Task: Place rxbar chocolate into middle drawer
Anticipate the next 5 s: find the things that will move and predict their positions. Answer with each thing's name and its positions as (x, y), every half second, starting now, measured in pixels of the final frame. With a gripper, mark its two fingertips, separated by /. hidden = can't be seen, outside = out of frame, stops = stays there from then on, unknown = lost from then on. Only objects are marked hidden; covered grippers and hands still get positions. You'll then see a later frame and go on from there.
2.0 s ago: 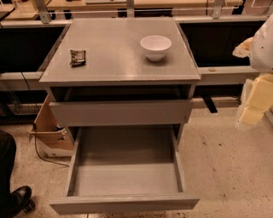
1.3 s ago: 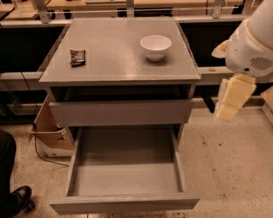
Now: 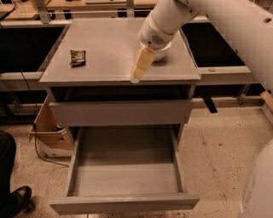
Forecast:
robot gripper with yellow fingers: (134, 81)/(139, 36) (132, 83)/(136, 36) (124, 80)/(128, 36) (111, 72)/(117, 33) (98, 66)/(107, 34) (88, 66)/(99, 36) (74, 67)/(87, 40) (70, 67)/(84, 40) (69, 66)/(80, 46) (72, 63)/(78, 53) (78, 58)/(80, 55)

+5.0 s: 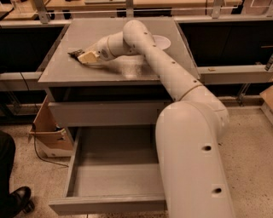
black rxbar chocolate bar: (80, 57) (96, 58) (111, 59) (117, 65) (121, 71) (118, 75) (118, 90) (122, 108) (124, 119) (120, 125) (113, 136)
robot gripper with yellow fingers: (78, 58)/(80, 55) (91, 54)/(93, 52) (101, 54)/(103, 52) (108, 60)/(110, 57) (112, 67)/(113, 64) (109, 70)/(110, 67) (107, 80)/(108, 77) (112, 98)/(114, 94) (114, 109)/(116, 106) (111, 116)/(113, 112) (107, 129)/(108, 126)

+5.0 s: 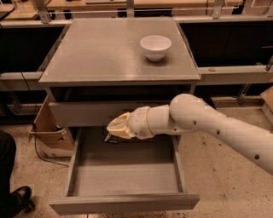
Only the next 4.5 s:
black rxbar chocolate bar: (113, 136) (112, 145) (111, 155) (112, 162) (111, 167) (111, 171) (110, 176) (108, 181) stops
robot gripper with yellow fingers: (107, 129)/(108, 126) (106, 140)/(107, 137) (106, 149)/(107, 147) (106, 157)/(107, 155) (105, 163)/(107, 160) (104, 166)/(106, 160) (102, 173)/(107, 156) (103, 182)/(115, 149) (113, 185)/(126, 146) (123, 184)/(134, 146)

